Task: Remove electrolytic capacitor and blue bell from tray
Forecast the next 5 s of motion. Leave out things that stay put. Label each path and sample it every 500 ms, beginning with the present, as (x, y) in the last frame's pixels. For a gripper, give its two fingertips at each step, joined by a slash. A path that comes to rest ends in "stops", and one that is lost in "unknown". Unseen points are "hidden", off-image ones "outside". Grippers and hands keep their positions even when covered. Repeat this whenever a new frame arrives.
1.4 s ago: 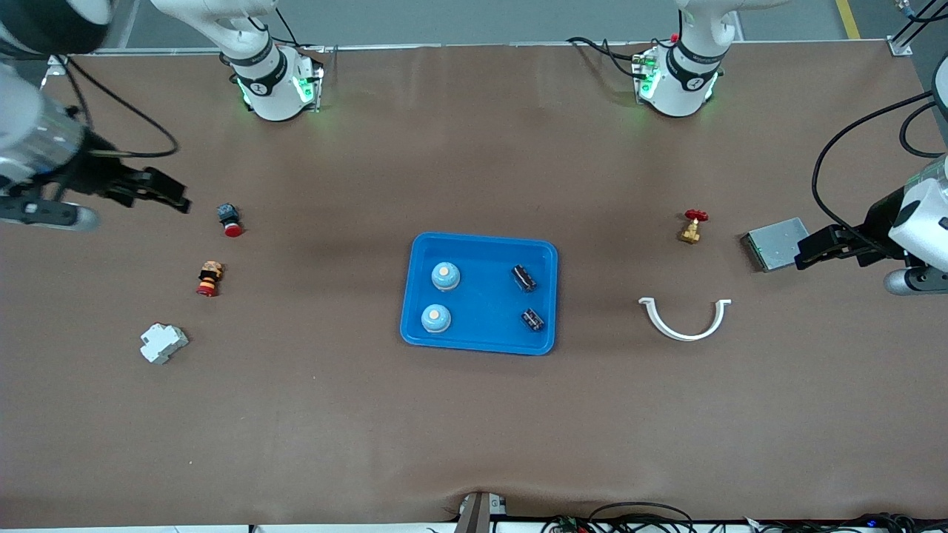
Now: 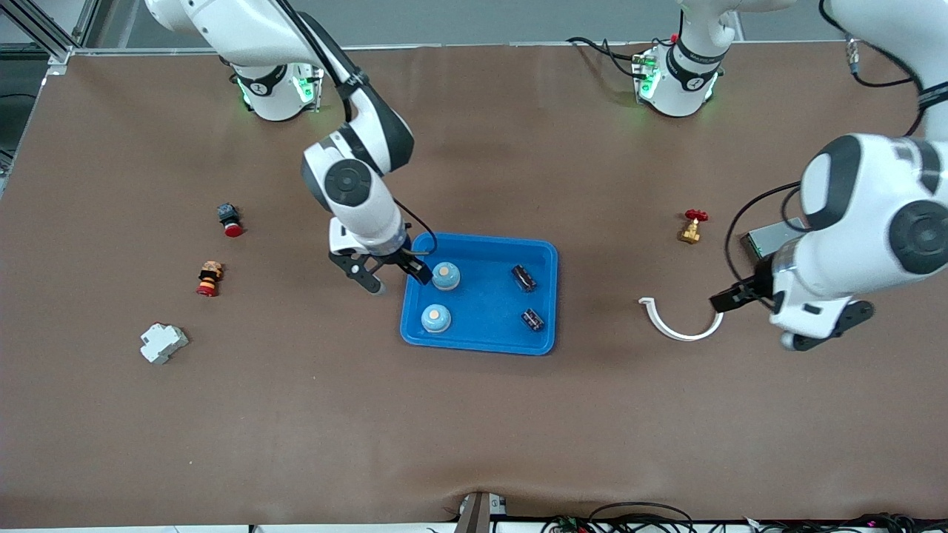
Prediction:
blue bell: (446, 275) (446, 275) (446, 275) (446, 275) (443, 279) (420, 284) (347, 281) (291, 286) (260, 298) (229, 311) (216, 320)
robot's left gripper: (715, 301)/(758, 278) (675, 322)/(709, 290) (629, 326)/(658, 290) (552, 321)/(576, 286) (533, 318)/(552, 283) (522, 311)/(540, 277) (508, 301)/(528, 268) (510, 298)/(529, 266) (513, 297)/(529, 268) (520, 290)/(526, 279) (520, 293)/(525, 282)
robot's right gripper: (392, 257)/(422, 280) (420, 269)/(447, 294) (429, 267)/(456, 291) (435, 261)/(462, 285) (438, 270)/(457, 286) (422, 273)/(441, 289) (332, 274)/(354, 287) (255, 272)/(279, 281) (206, 277)/(230, 282) (202, 304)/(225, 309) (204, 315)/(227, 320)

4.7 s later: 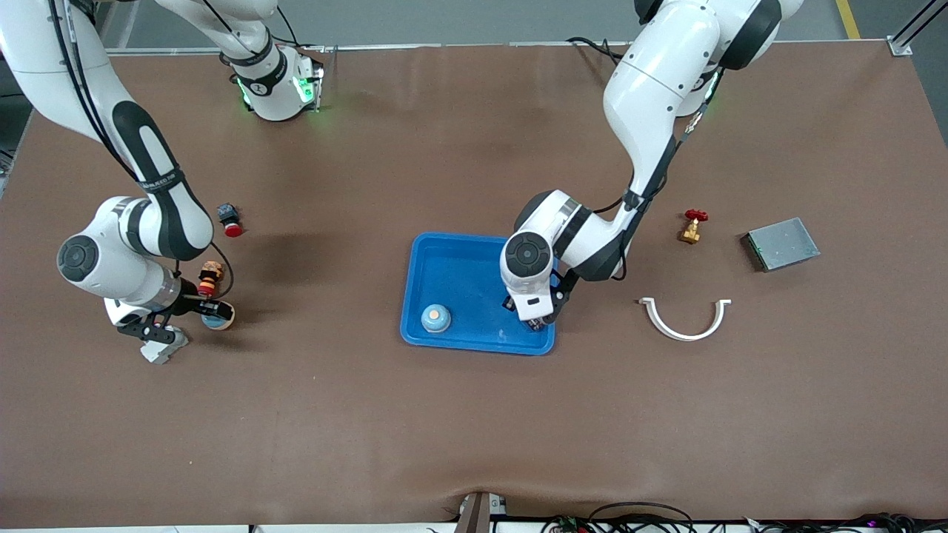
black electrolytic capacitor: hidden hidden hidden (635, 290) (661, 285) (704, 276) (714, 273) (697, 284) (686, 292) (680, 296) (680, 297)
robot's left gripper: (521, 290)/(527, 280) (519, 294)/(525, 283) (543, 295)/(550, 284) (600, 292)/(609, 281) (678, 276)/(690, 267) (724, 272)/(737, 266) (709, 276)/(721, 271) (695, 283)/(707, 278) (686, 294)/(698, 289) (678, 297)/(689, 293) (677, 299)/(690, 294)
robot's right gripper: (205, 310)/(228, 315) (203, 318)/(226, 323) (203, 326)/(226, 331) (190, 327)/(226, 333) (212, 313)/(249, 329) (330, 294)/(361, 322) (386, 303)/(413, 332) (411, 299)/(437, 327) (419, 298)/(446, 325) (419, 301)/(445, 328) (421, 308)/(440, 327)

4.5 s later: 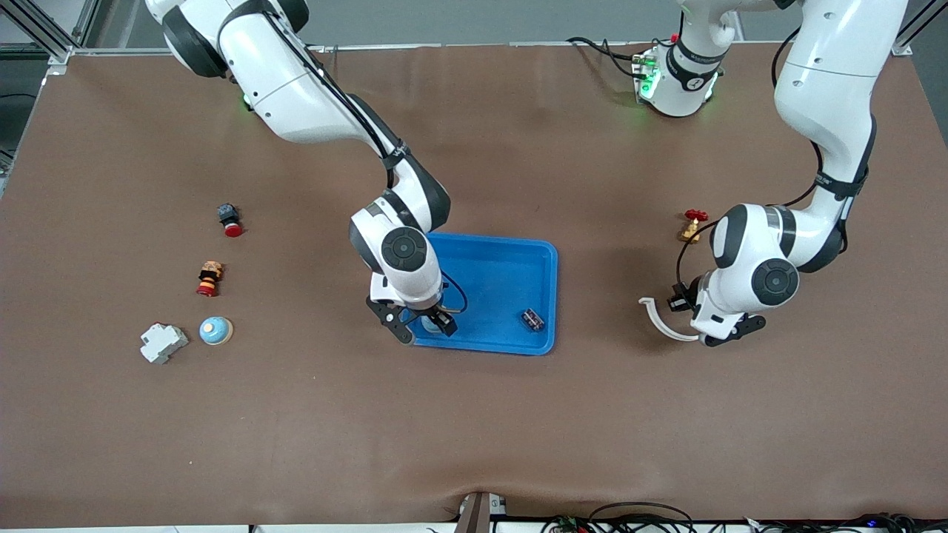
blue bell: (436, 318) (436, 318) (436, 319) (426, 322) (378, 321) (327, 315) (297, 315) (277, 320) (262, 325) (267, 328) (271, 331)
robot's left gripper: (679, 297)/(690, 292) (677, 299)/(690, 294) (671, 302)/(705, 288) (690, 292)/(730, 275) (676, 305)/(711, 277) (646, 320)/(677, 287) (613, 346)/(637, 309) (584, 365)/(603, 327) (564, 372)/(578, 334) (549, 374)/(563, 337) (521, 358)/(538, 323)
robot's right gripper: (419, 301)/(445, 328) (420, 307)/(441, 328) (427, 311)/(443, 329) (423, 310)/(443, 329) (357, 321)/(379, 337) (312, 313)/(335, 325) (280, 314)/(304, 324) (248, 321)/(272, 328) (247, 324)/(270, 331) (252, 327)/(274, 333) (258, 328)/(281, 335)

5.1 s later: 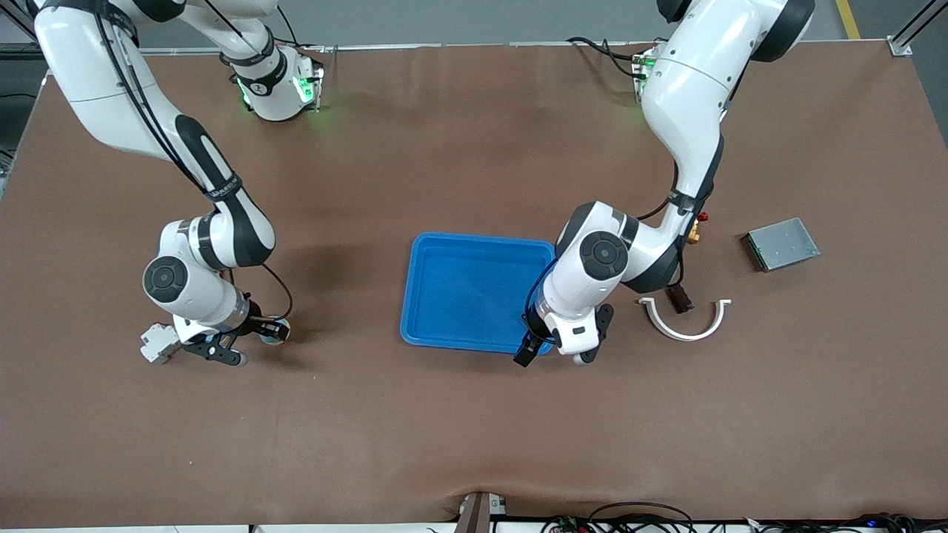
black electrolytic capacitor: (532, 320) (532, 320) hidden hidden hidden hidden (531, 327) (562, 335) (630, 345) (677, 354) (686, 355)
robot's left gripper: (521, 357)/(538, 322) (528, 350)/(546, 315) (521, 341)/(539, 308) (521, 339)/(538, 307) (523, 339)/(541, 308) (528, 331)/(535, 318) (528, 332)/(535, 320) (557, 340)/(564, 326) (636, 352)/(644, 339) (686, 359)/(695, 346) (697, 355)/(706, 342)
robot's right gripper: (259, 329)/(282, 336) (260, 330)/(282, 337) (260, 332)/(282, 339) (250, 333)/(284, 344) (223, 328)/(262, 338) (153, 321)/(201, 322) (120, 294)/(173, 297) (109, 285)/(163, 288) (78, 259)/(135, 266) (57, 237)/(116, 247) (57, 237)/(116, 247)

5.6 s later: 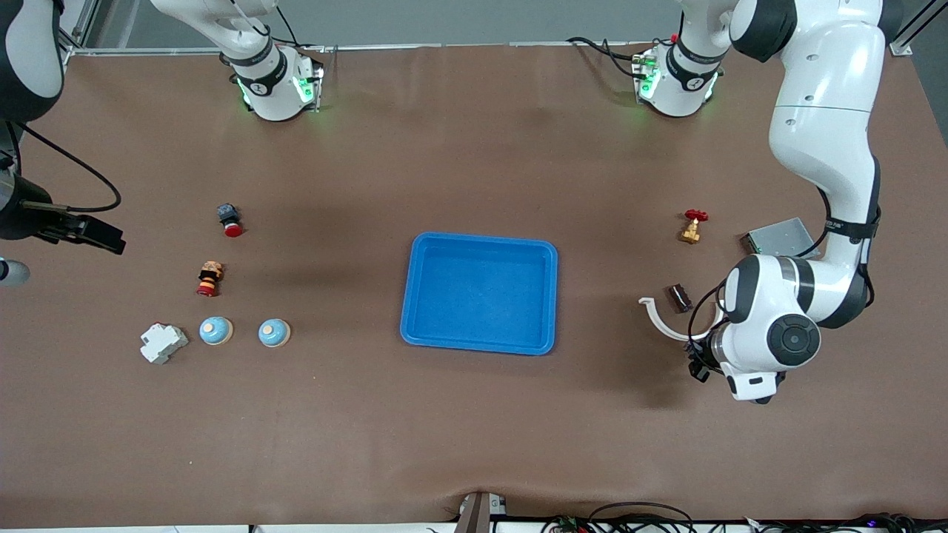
robot's left gripper: (696, 355)/(703, 343) (697, 366)/(702, 353) (695, 369)/(699, 355) (694, 374)/(701, 351) (695, 382)/(707, 345) (736, 364)/(762, 331) (803, 330)/(842, 305) (838, 276)/(885, 256) (851, 225)/(907, 211) (856, 213)/(916, 204) (850, 218)/(910, 209)
robot's right gripper: (61, 238)/(119, 248) (33, 213)/(94, 222) (2, 189)/(65, 198) (12, 180)/(73, 187) (20, 175)/(79, 180) stops

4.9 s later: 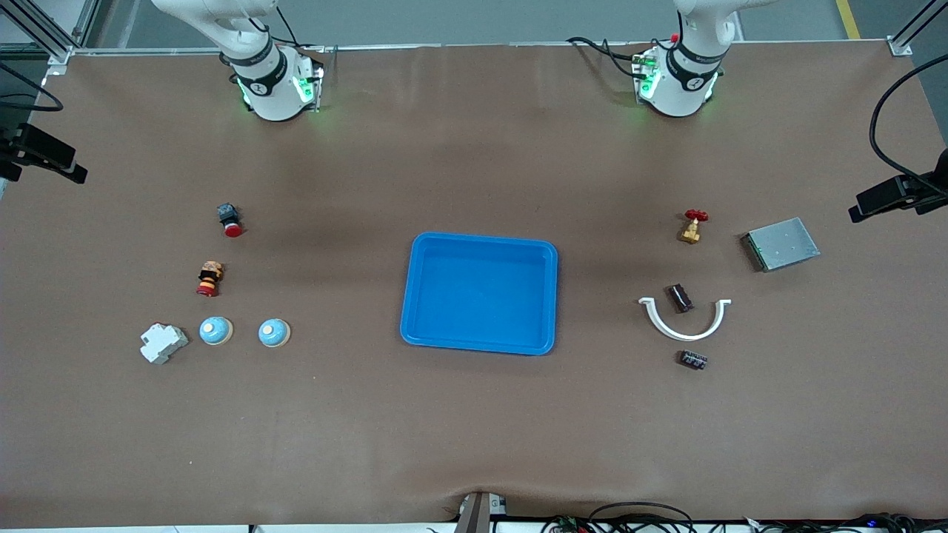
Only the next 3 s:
robot's left gripper: (852, 217)/(912, 209) (832, 222)/(892, 216) (821, 227)/(882, 222) (827, 228)/(888, 222) (830, 227)/(891, 222) (835, 217)/(898, 211) (837, 218)/(899, 211)
robot's right gripper: (23, 176)/(83, 178) (23, 175)/(83, 177) (20, 163)/(81, 165) (16, 158)/(78, 160) (13, 162)/(75, 164) (17, 166)/(79, 168) (6, 167)/(71, 170)

